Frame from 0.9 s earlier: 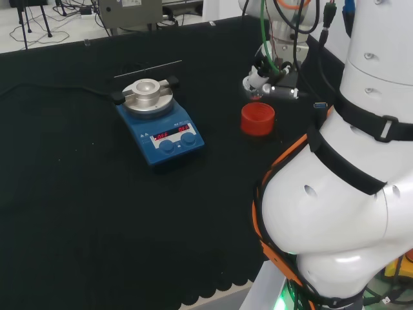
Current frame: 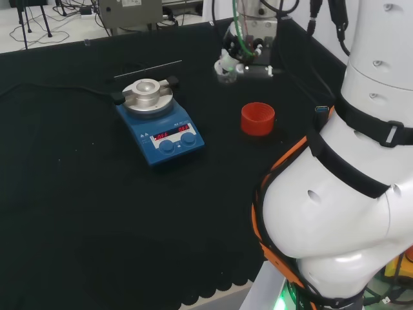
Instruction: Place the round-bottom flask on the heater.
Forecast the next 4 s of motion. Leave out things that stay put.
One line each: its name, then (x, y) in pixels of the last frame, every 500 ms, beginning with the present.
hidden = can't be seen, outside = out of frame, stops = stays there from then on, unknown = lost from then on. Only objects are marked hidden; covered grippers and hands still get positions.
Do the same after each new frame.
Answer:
glass round-bottom flask: (225, 73) (199, 63) (166, 63) (150, 70) (146, 76) (145, 79) stops
robot's hand: (229, 64) (201, 54) (168, 53) (151, 61) (148, 67) (146, 69) (148, 72) (142, 71) (143, 66)

